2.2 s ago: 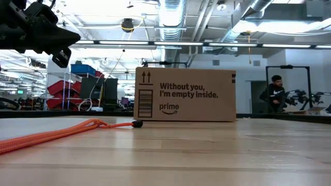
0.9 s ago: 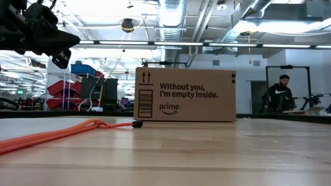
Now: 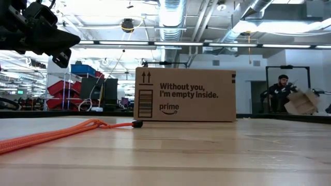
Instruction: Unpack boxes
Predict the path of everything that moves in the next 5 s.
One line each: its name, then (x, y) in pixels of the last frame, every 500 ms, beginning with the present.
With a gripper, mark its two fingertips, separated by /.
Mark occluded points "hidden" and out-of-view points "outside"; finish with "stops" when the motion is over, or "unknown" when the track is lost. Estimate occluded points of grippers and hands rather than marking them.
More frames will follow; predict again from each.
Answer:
brown Amazon Prime cardboard box: (185, 95) (185, 95) (185, 95) (185, 95) (185, 94) (183, 93) (170, 89) (162, 86) (163, 87) (159, 89) (158, 89)
silver utility knife: hidden hidden hidden hidden (249, 48) (250, 33) (253, 29) (243, 48) (235, 65) (237, 64) (262, 36)
orange cord with black tip: (68, 131) (68, 131) (68, 131) (68, 131) (68, 131) (68, 131) (64, 131) (60, 131) stops
left gripper: (80, 39)/(80, 40) (80, 39)/(80, 40) (79, 24)/(79, 25) (109, 30)/(109, 31) (132, 42)/(133, 43) (144, 63)/(147, 64) (141, 62)/(146, 62) (118, 55)/(122, 56) (107, 59)/(110, 60) (107, 64)/(111, 64) (115, 32)/(118, 31)
right gripper: outside outside outside outside (248, 50)/(251, 48) (250, 35)/(254, 34) (253, 31)/(258, 30) (243, 51)/(248, 49) (234, 67)/(239, 65) (236, 66)/(241, 63) (269, 37)/(261, 33)

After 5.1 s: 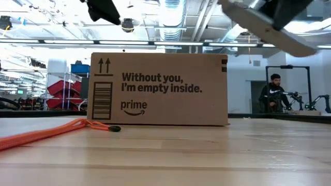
silver utility knife: (268, 29) (277, 89) (262, 127) (260, 133) (259, 133) (258, 133) (264, 79) hidden hidden (236, 23) (174, 82)
left gripper: (117, 23)/(119, 22) (98, 12)/(101, 11) (111, 20)/(115, 18) (172, 52)/(176, 47) (226, 103)/(225, 94) (210, 125)/(214, 118) (211, 83)/(215, 78) outside outside outside outside
right gripper: (277, 29)/(265, 25) (294, 95)/(276, 89) (276, 106)/(265, 101) (306, 20)/(303, 15) outside outside outside outside outside outside outside

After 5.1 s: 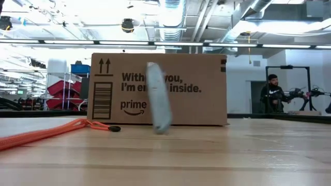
silver utility knife: (158, 97) (104, 119) (82, 133) (82, 133) (82, 133) (83, 133) (92, 132) (123, 128) (139, 128) (136, 118) (143, 103)
left gripper: outside (143, 38)/(142, 36) (130, 75)/(122, 77) (131, 97)/(116, 101) (122, 111)/(102, 115) (119, 116)/(100, 120) (122, 118)/(104, 120) (146, 120)/(132, 120) (149, 126)/(139, 123) (142, 122)/(134, 118) (144, 108)/(139, 104)
right gripper: outside outside (283, 21)/(276, 5) (282, 26)/(274, 13) (279, 34)/(270, 25) (281, 35)/(273, 27) (281, 38)/(274, 33) (278, 41)/(270, 35) (276, 39)/(268, 33) (282, 35)/(275, 27) (294, 30)/(288, 20)

